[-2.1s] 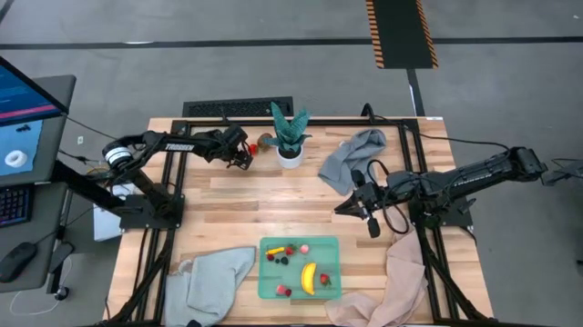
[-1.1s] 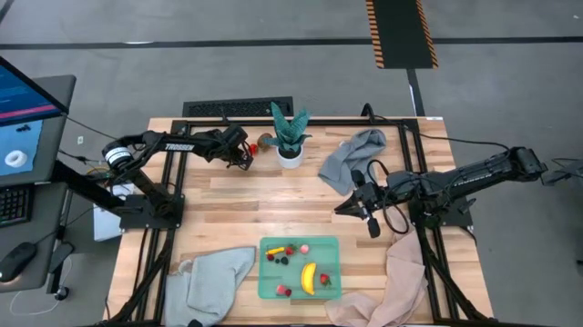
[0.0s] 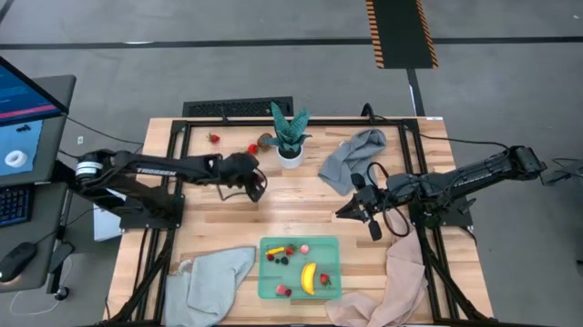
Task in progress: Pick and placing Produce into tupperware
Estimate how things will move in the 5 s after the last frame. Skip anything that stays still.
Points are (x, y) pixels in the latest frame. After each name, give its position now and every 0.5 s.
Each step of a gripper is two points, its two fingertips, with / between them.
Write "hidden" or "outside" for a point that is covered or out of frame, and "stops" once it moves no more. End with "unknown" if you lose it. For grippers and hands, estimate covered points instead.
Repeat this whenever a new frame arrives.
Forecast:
small pink fruit: hidden hidden (276, 259) (280, 258) (281, 278) (267, 266) stops
robot's left gripper: (262, 178)/(264, 180) (276, 221)/(276, 226) (273, 250)/(272, 255) (281, 259)/(281, 264) (283, 250)/(284, 262) (279, 209)/(285, 219) (247, 164)/(257, 171) (224, 136)/(235, 141) (210, 128)/(223, 131) (209, 129)/(224, 131) (212, 133)/(225, 134)

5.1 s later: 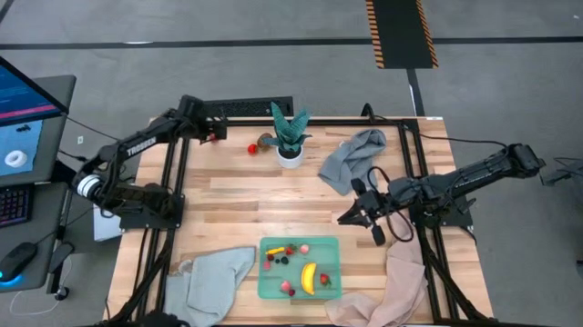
robot's left gripper: (214, 131)/(226, 132) (208, 131)/(219, 132) (206, 135)/(219, 136) (202, 131)/(216, 128) (205, 133)/(219, 128) (203, 140)/(216, 133) (200, 136)/(213, 129) (204, 141)/(215, 133) (205, 139)/(212, 133) (206, 135)/(210, 132) (206, 132)/(206, 132)
robot's right gripper: (339, 223)/(338, 220) (335, 210)/(335, 207) (335, 206)/(334, 203) (333, 199)/(333, 196) (334, 205)/(334, 202) (336, 215)/(336, 212) (338, 222)/(338, 219) (343, 232)/(341, 229) stops

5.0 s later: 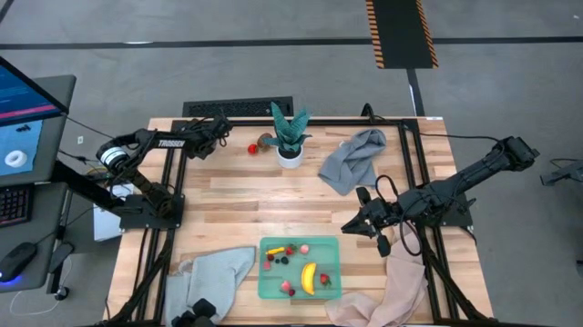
robot's left gripper: (206, 132)/(206, 132) (213, 130)/(213, 130) (218, 128)/(218, 128) (217, 122)/(217, 122) (222, 128)/(222, 128) (241, 132)/(241, 132) (234, 126)/(234, 126) (218, 133)/(218, 133) (215, 133)/(215, 133) (209, 140)/(210, 140) (220, 132)/(220, 132)
robot's right gripper: (343, 232)/(341, 228) (343, 232)/(341, 228) (343, 232)/(341, 228) (343, 232)/(341, 228) (338, 219)/(337, 216) stops

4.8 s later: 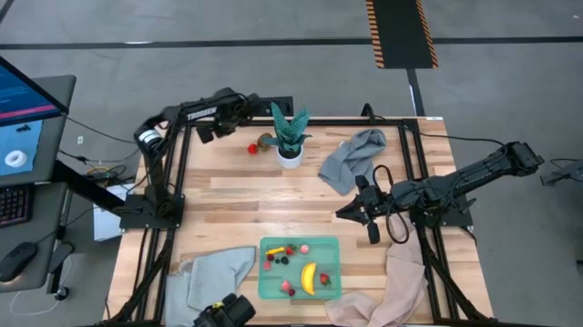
red strawberry: hidden hidden hidden hidden hidden hidden hidden hidden hidden (244, 156) (266, 189)
robot's left gripper: (219, 133)/(219, 133) (221, 135)/(221, 135) (216, 133)/(219, 131) (212, 134)/(221, 131) (213, 136)/(223, 131) (210, 135)/(220, 130) (212, 135)/(221, 131) (215, 134)/(221, 132) (224, 139)/(230, 135) (237, 168)/(242, 163) (265, 197)/(269, 190)

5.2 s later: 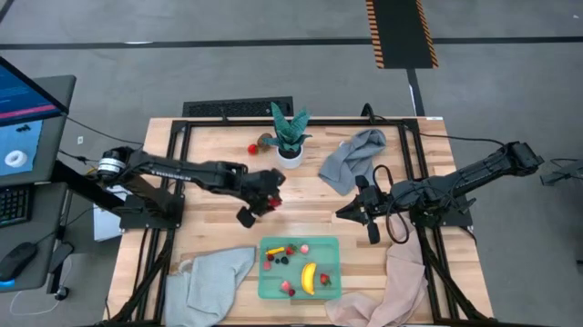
red strawberry: (274, 202) (287, 240) (300, 261) (302, 259) (301, 253) stops
robot's left gripper: (275, 207)/(280, 200) (287, 246)/(293, 241) (299, 267)/(306, 262) (297, 270)/(310, 262) (295, 249)/(308, 239) (279, 213)/(291, 202) (256, 183)/(266, 171) (243, 154)/(251, 140) (241, 130)/(247, 116) (263, 123)/(268, 109) (230, 109)/(242, 98)

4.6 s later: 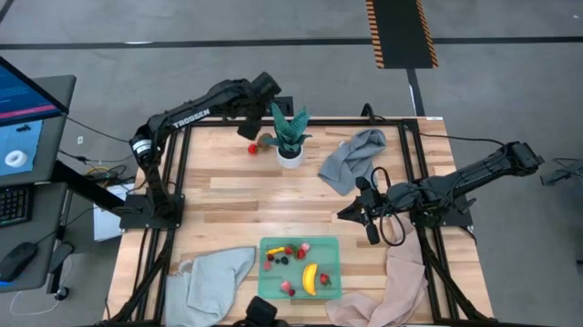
robot's left gripper: (261, 120)/(268, 105) (221, 107)/(234, 98) (214, 97)/(230, 101) (230, 103)/(242, 113) (245, 120)/(255, 130) (245, 137)/(253, 148) (251, 148)/(257, 158) (250, 149)/(255, 162) (253, 152)/(257, 164) (249, 144)/(255, 156) (249, 142)/(255, 154)

